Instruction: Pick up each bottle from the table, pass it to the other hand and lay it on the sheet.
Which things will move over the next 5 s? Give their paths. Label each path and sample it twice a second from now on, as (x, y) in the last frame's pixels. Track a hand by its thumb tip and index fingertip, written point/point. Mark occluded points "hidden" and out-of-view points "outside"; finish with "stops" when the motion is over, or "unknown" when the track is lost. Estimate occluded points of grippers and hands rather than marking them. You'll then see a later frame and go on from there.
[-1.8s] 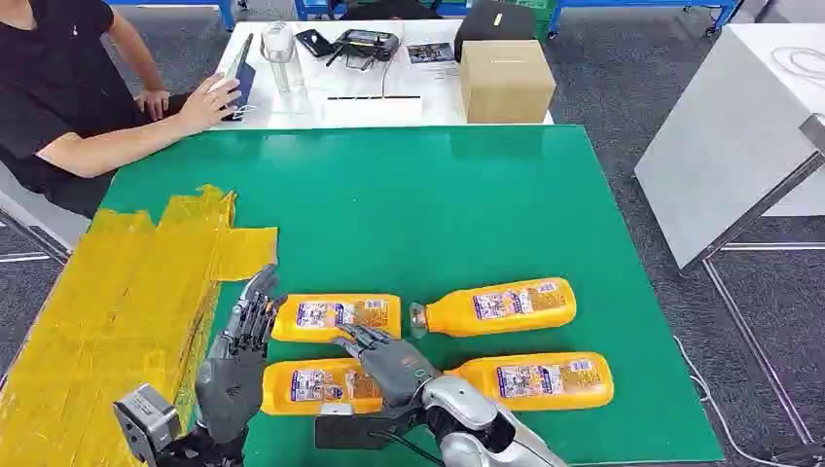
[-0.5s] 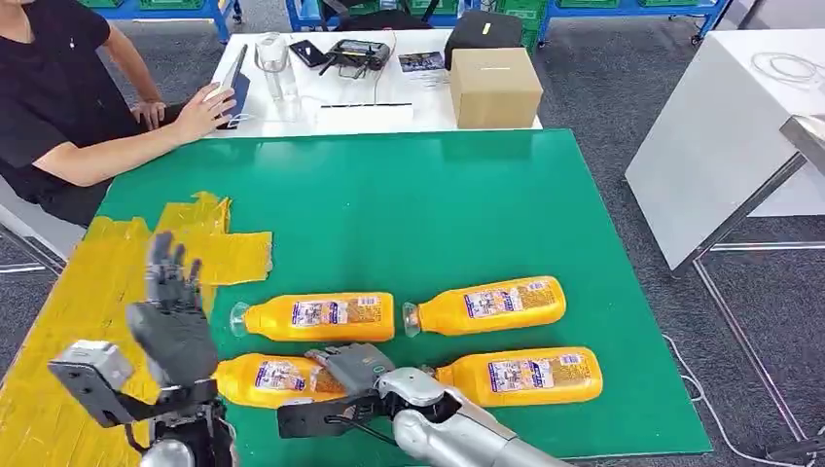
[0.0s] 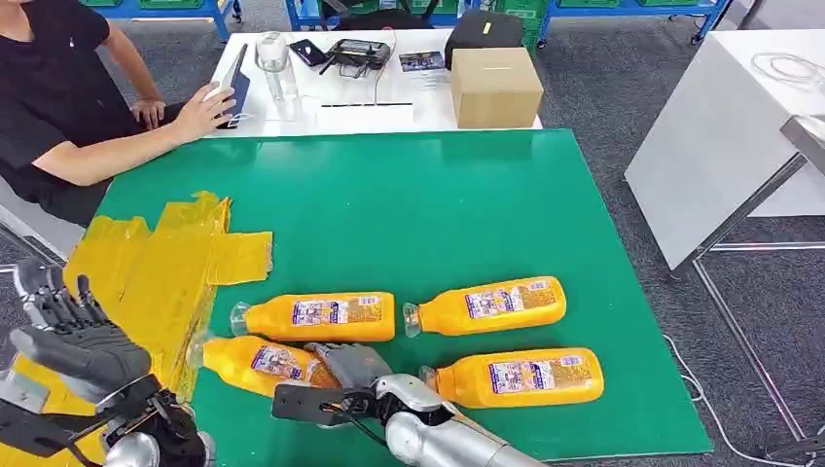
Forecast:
orange juice bottle: (269, 368) (277, 346) (284, 331) (288, 327) (279, 342) (256, 361) (243, 370) (240, 370) (228, 364) (170, 330) (138, 333)
left robot hand: (15, 335)/(23, 264) (3, 372)/(10, 313) (124, 355)/(150, 304) (209, 366)/(219, 314) (240, 380)/(233, 323) (244, 380)/(243, 315) (246, 379)/(247, 311) (247, 372)/(245, 321) (248, 367)/(236, 322) (213, 344)/(133, 307) (171, 364)/(158, 300)
right robot hand: (304, 403)/(305, 346) (304, 414)/(317, 337) (309, 412)/(326, 317) (312, 413)/(330, 312) (311, 426)/(321, 326) (300, 441)/(301, 343) (292, 446)/(288, 351) (290, 446)/(286, 352) (318, 420)/(326, 324) (394, 316)/(401, 245) (425, 291)/(423, 235)

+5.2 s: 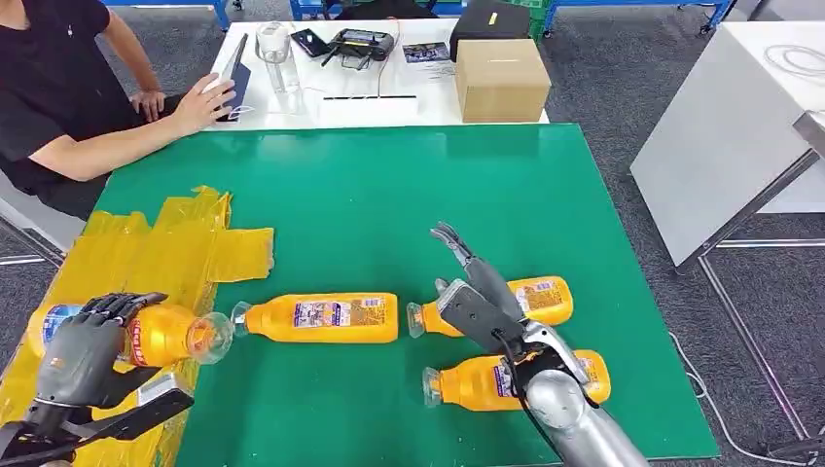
orange juice bottle: (125, 334) (116, 362) (144, 386) (152, 391) (149, 394) (149, 393) (149, 393) (148, 387) (144, 324) (157, 115) (218, 98)
left robot hand: (155, 372)/(168, 297) (139, 405)/(168, 334) (157, 423)/(191, 359) (161, 431)/(184, 362) (166, 429)/(196, 347) (181, 412)/(205, 335) (179, 389)/(206, 309) (147, 372)/(193, 280) (148, 344)/(193, 261) (159, 324)/(205, 248) (169, 317)/(216, 242)
right robot hand: (437, 281)/(432, 231) (438, 264)/(431, 214) (420, 250)/(414, 203) (411, 250)/(405, 204) (392, 248)/(387, 204) (374, 265)/(373, 214) (363, 297)/(366, 229) (369, 316)/(367, 239) (371, 325)/(361, 251) (349, 342)/(335, 278) (342, 347)/(332, 293)
human hand on the left: (217, 75)/(233, 83) (217, 74)/(232, 81) (217, 74)/(232, 81) (217, 74)/(232, 81) (217, 75)/(233, 82) (217, 74)/(234, 83) (191, 126)/(204, 137) (140, 244)/(125, 270) (122, 283)/(84, 328) (142, 127)/(183, 151) (202, 108)/(223, 125)

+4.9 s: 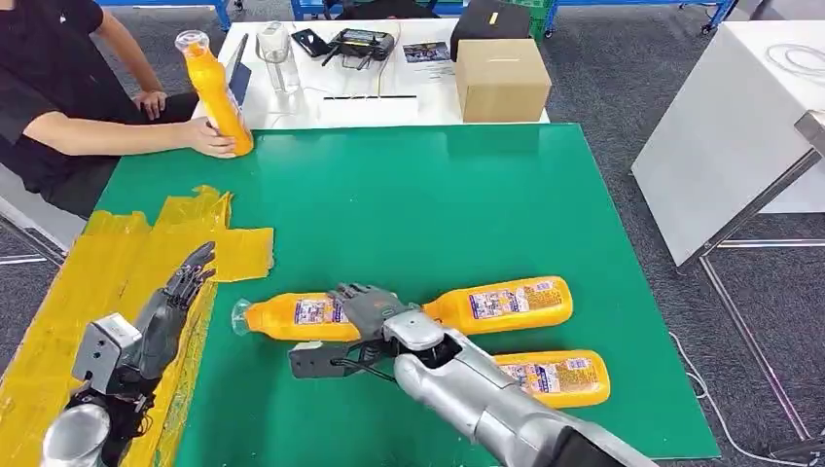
orange juice bottle: (318, 317) (324, 324) (325, 326) (305, 270) (351, 212) (320, 230) (279, 254) (232, 283) (212, 291) (208, 293) (224, 300)
left robot hand: (168, 317)/(214, 243) (175, 313)/(224, 239) (183, 303)/(232, 232) (126, 297)/(173, 233) (124, 286)/(147, 239) (211, 330)/(210, 254) (246, 339)/(227, 264) (246, 331)/(230, 252) (242, 322)/(231, 251) (240, 320)/(229, 256) (258, 330)/(202, 280)
right robot hand: (340, 346)/(329, 293) (348, 352)/(344, 295) (348, 352)/(349, 301) (333, 328)/(340, 263) (356, 286)/(387, 222) (341, 308)/(362, 235) (318, 328)/(326, 253) (286, 349)/(281, 273) (268, 356)/(263, 278) (265, 356)/(255, 276) (282, 348)/(283, 268)
human hand on the left: (209, 120)/(233, 139) (173, 62)/(181, 70) (184, 70)/(196, 83) stops

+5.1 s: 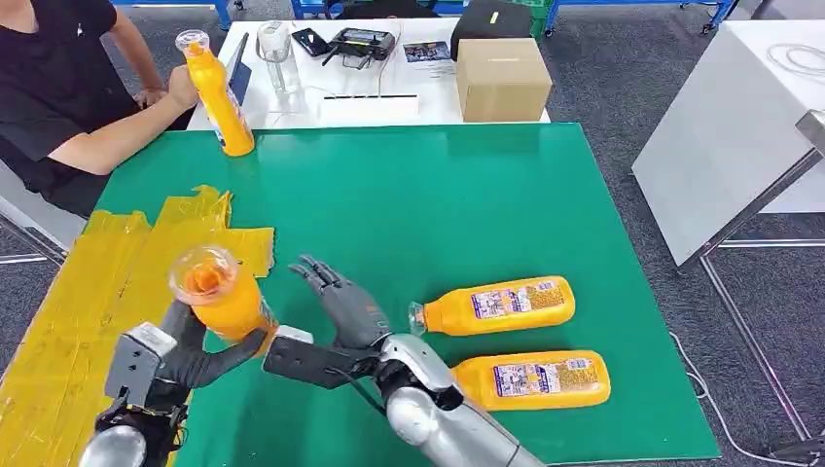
orange juice bottle: (228, 302) (178, 344) (173, 381) (171, 379) (170, 378) (167, 370) (150, 295) (123, 136) (150, 121) (178, 106) (183, 103)
left robot hand: (263, 333)/(196, 286) (204, 379)/(204, 306) (181, 413)/(206, 348) (199, 406)/(201, 330) (205, 394)/(191, 308) (176, 364)/(163, 278) (196, 361)/(158, 268) (204, 354)/(157, 259) (208, 346)/(162, 250) (211, 337)/(168, 240) (224, 316)/(183, 221)
right robot hand: (286, 346)/(290, 266) (392, 325)/(412, 218) (427, 374)/(425, 279) (467, 409)/(463, 312) (503, 438)/(496, 342) (516, 445)/(514, 353) (529, 433)/(531, 349) (540, 419)/(547, 343) (545, 415)/(549, 339) (551, 411)/(551, 334) (562, 421)/(552, 357)
human hand on the left: (182, 67)/(195, 80) (182, 67)/(195, 80) (182, 67)/(195, 80) (172, 61)/(183, 73) (160, 103)/(164, 116) (138, 293)/(120, 320) (134, 269)/(114, 314) (116, 150)/(151, 179) (131, 111)/(156, 133) (146, 72)/(161, 87) (160, 88)/(178, 90)

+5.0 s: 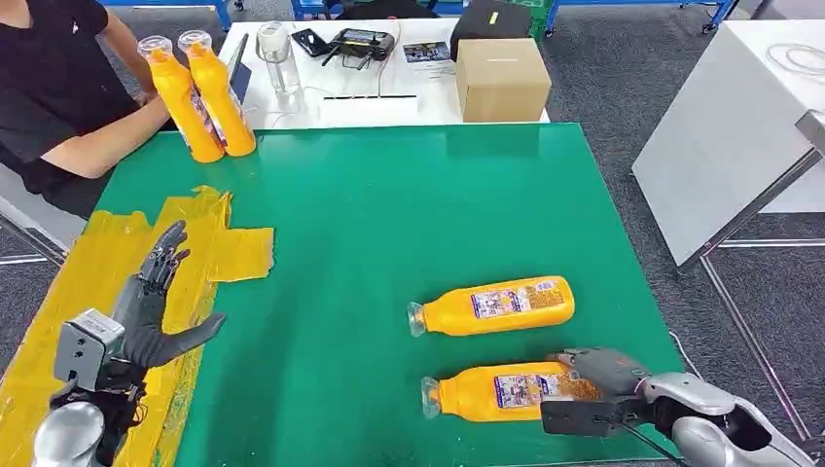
orange juice bottle: (520, 391) (518, 393) (518, 393) (493, 377) (468, 360) (443, 343) (390, 314) (336, 285) (293, 273) (265, 288) (237, 304)
left robot hand: (224, 316)/(183, 221) (229, 313)/(191, 221) (232, 313)/(195, 219) (213, 320)/(181, 231) (193, 326)/(167, 243) (174, 333)/(153, 255) (204, 347)/(191, 266) (234, 362)/(228, 277) (252, 367)/(251, 280) (255, 359)/(252, 271) (258, 351)/(253, 262)
right robot hand: (562, 421)/(552, 357) (562, 423)/(552, 360) (561, 423)/(548, 360) (537, 417)/(532, 350) (514, 411)/(516, 340) (490, 405)/(500, 330) (438, 382)/(453, 306) (386, 358)/(405, 283) (346, 351)/(366, 274) (324, 366)/(342, 288) (301, 382)/(317, 302)

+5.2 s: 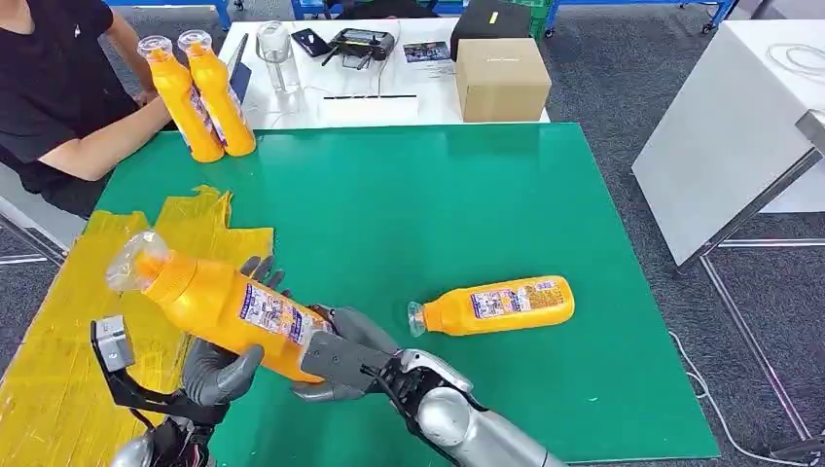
orange juice bottle: (226, 310) (215, 316) (217, 316) (214, 297) (196, 328) (181, 350) (176, 336) (175, 340) (175, 339) (164, 282) (102, 129)
left robot hand: (259, 348)/(254, 258) (256, 343)/(247, 280) (258, 343)/(249, 280) (237, 325)/(206, 262) (213, 358)/(208, 297) (192, 382)/(206, 321) (191, 369)/(198, 300) (207, 364)/(200, 285) (213, 352)/(198, 267) (178, 319)/(180, 240) (139, 317)/(178, 240)
right robot hand: (293, 388)/(307, 307) (289, 392)/(299, 311) (287, 391)/(299, 310) (369, 338)/(356, 255) (426, 342)/(417, 251) (473, 343)/(468, 247) (485, 339)/(479, 247) (512, 340)/(507, 265) (535, 342)/(532, 281) (539, 340)/(544, 281) (539, 317)/(553, 255)
human hand on the left: (160, 88)/(178, 90) (160, 88)/(178, 90) (160, 88)/(178, 90) (160, 88)/(178, 90) (160, 88)/(178, 90) (160, 88)/(178, 90) (158, 101)/(174, 106) (147, 169)/(152, 182) (141, 232)/(133, 259) (141, 245)/(124, 289) (98, 151)/(133, 175)

